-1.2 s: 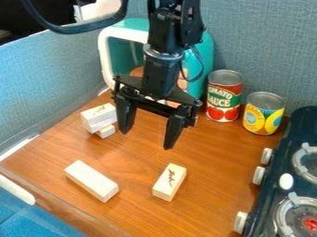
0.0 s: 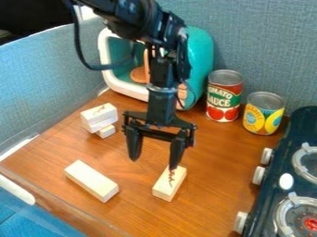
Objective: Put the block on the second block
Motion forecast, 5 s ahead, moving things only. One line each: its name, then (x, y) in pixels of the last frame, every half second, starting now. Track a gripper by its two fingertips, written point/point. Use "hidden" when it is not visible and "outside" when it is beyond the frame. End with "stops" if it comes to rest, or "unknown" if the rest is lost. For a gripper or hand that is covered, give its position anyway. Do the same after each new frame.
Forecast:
wooden block with red writing: (169, 182) (169, 182) (169, 182) (169, 182) (169, 182) (161, 177) (156, 171) (127, 142) (113, 128) (118, 137) (120, 145)
black robot gripper: (134, 160)/(172, 170) (138, 171)/(176, 179) (144, 176)/(182, 184) (152, 176)/(188, 187) (151, 184)/(183, 193) (143, 186)/(170, 194) (140, 184)/(164, 190) (110, 157)/(137, 162) (95, 142)/(123, 148) (103, 149)/(127, 153) (106, 157)/(129, 159)

